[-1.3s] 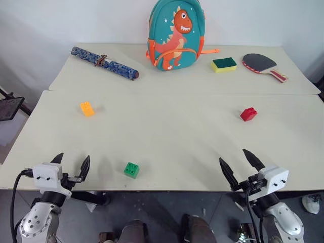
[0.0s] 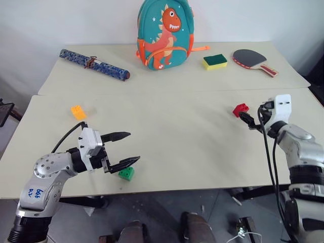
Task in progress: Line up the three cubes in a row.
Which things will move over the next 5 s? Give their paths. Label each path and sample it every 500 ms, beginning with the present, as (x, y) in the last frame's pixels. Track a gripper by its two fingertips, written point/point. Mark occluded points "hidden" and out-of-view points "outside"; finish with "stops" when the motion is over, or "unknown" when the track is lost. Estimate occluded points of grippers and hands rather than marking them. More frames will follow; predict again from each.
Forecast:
red toy block: (241, 110) (230, 108) (211, 122) (188, 149) (190, 150) (190, 150) (191, 150) stops
green toy block: (127, 173) (127, 173) (127, 173) (127, 173) (128, 172) (128, 173) (140, 162) (160, 151) stops
left gripper: (131, 134)/(140, 157) (131, 135)/(141, 158) (129, 134)/(139, 157) (125, 134)/(136, 156) (80, 150)/(93, 170) (101, 164)/(104, 188) (139, 154)/(138, 174) (160, 145)/(162, 157) (148, 137)/(152, 157) (112, 127)/(124, 143) (82, 117)/(103, 120)
right gripper: (239, 113)/(260, 105) (225, 110)/(237, 103) (207, 128)/(212, 118) (187, 157)/(186, 142) (195, 170)/(190, 143) (205, 182)/(198, 153) (209, 183)/(203, 155) (212, 181)/(207, 153) (209, 177)/(206, 150) (202, 166)/(203, 140) (194, 153)/(198, 128)

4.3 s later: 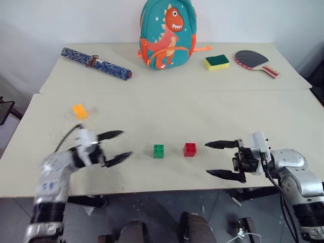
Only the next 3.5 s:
yellow toy block: (80, 111) (83, 110) (85, 109) (85, 109) (100, 120) (122, 140) (124, 147) (126, 152)
left gripper: (124, 132)/(133, 152) (94, 121)/(111, 129) (72, 111)/(94, 109) (78, 107)/(93, 106) (95, 118)/(104, 121) (116, 134)/(122, 146) (114, 136)/(118, 154) (105, 139)/(108, 161)
right gripper: (206, 171)/(205, 145) (197, 158)/(200, 133) (190, 148)/(195, 123) (189, 148)/(195, 125) (195, 152)/(201, 129) (204, 160)/(209, 136) (208, 162)/(211, 138) (214, 164)/(216, 138)

